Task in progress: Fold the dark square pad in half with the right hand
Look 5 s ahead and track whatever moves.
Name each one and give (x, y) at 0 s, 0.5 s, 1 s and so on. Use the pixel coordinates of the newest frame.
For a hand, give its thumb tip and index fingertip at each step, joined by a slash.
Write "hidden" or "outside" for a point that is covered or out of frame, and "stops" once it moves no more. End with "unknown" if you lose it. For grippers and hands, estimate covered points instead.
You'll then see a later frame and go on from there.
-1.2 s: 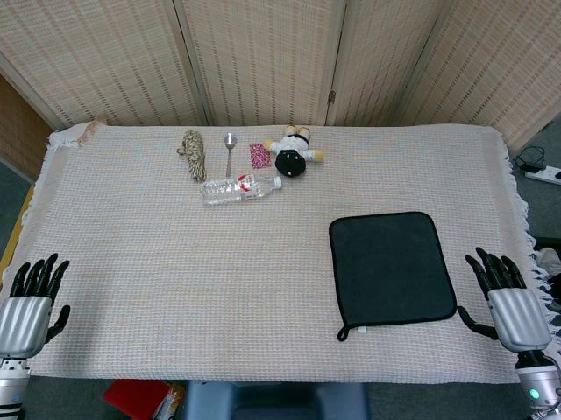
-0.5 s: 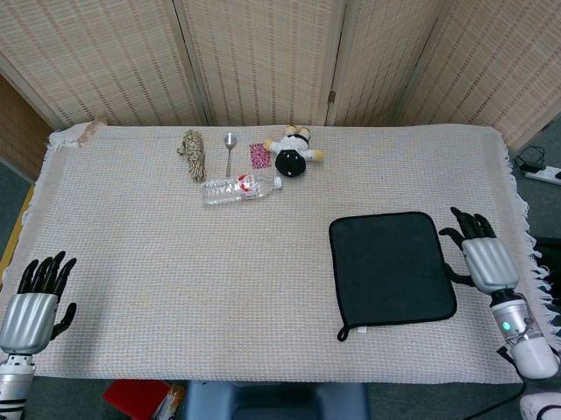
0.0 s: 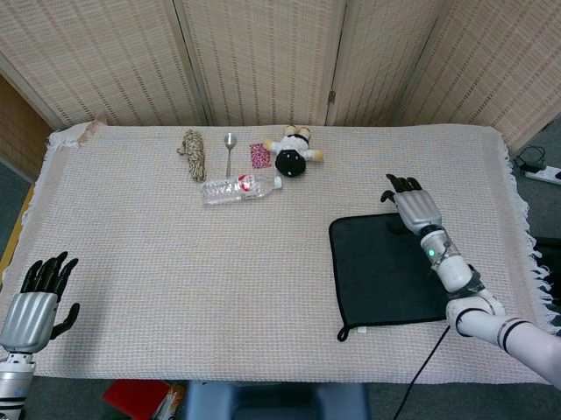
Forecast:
dark square pad with yellow underside: (392, 270) (392, 270) (392, 270) (392, 270) (393, 270) (392, 271) (392, 274) (394, 282) (395, 287) (395, 291) (395, 293)
right robot hand: (388, 225)/(382, 200) (378, 221)/(371, 209) (376, 221)/(371, 213) (379, 220)/(374, 214) (382, 223)/(379, 218) (379, 224)/(377, 220) (381, 242)/(378, 239) (388, 271)/(383, 267) (389, 290)/(384, 285) (391, 301)/(385, 294) (395, 303)/(380, 289)

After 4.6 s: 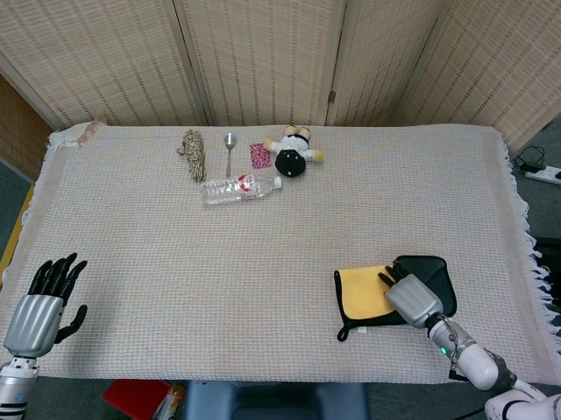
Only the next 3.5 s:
right robot hand: (392, 303)/(386, 296) (396, 304)/(379, 287) (404, 280)/(389, 251) (397, 269)/(385, 250) (398, 268)/(389, 254) (411, 279)/(403, 267) (437, 304)/(430, 295) (449, 315)/(432, 289)

